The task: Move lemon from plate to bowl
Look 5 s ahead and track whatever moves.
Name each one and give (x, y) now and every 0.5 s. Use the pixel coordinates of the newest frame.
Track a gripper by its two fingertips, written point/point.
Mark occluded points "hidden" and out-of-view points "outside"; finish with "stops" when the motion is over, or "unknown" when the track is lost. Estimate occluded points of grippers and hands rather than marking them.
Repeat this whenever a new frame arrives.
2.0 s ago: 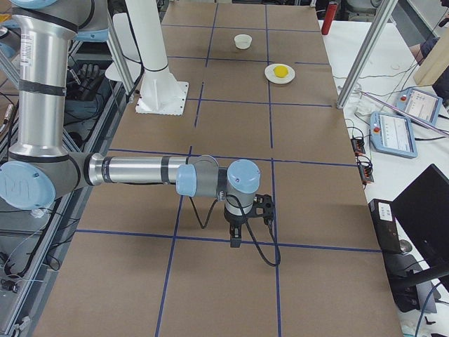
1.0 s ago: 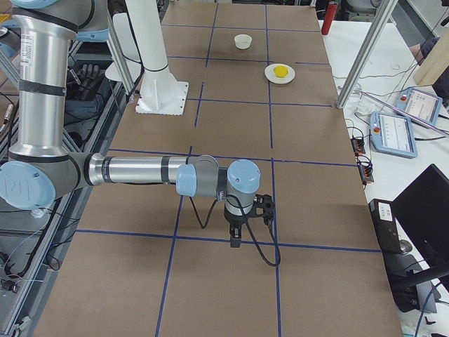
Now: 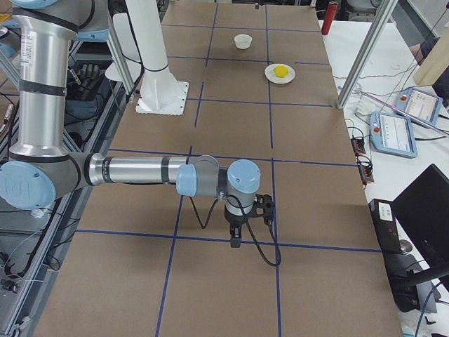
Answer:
yellow lemon: (281, 71) (281, 71) (281, 71) (281, 71) (281, 71) (282, 70) (284, 70) (273, 61) (258, 49) (243, 37) (241, 37)
robot's left gripper: (260, 9)/(256, 12) (270, 36)/(265, 41) (281, 55)/(277, 60) (284, 64)/(280, 71) (283, 68)/(279, 75) (281, 71)/(277, 78) (283, 72)/(280, 77) (279, 59)/(276, 64) (259, 44)/(256, 49) (243, 39)/(240, 44) (241, 38)/(238, 43)

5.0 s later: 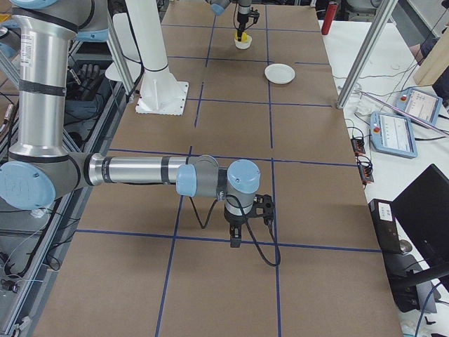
robot's left gripper: (241, 38)/(238, 43) (240, 38)/(238, 43) (240, 39)/(238, 44) (242, 38)/(240, 44) (245, 36)/(241, 43) (252, 26)/(248, 33) outside/(255, 3) outside outside stops

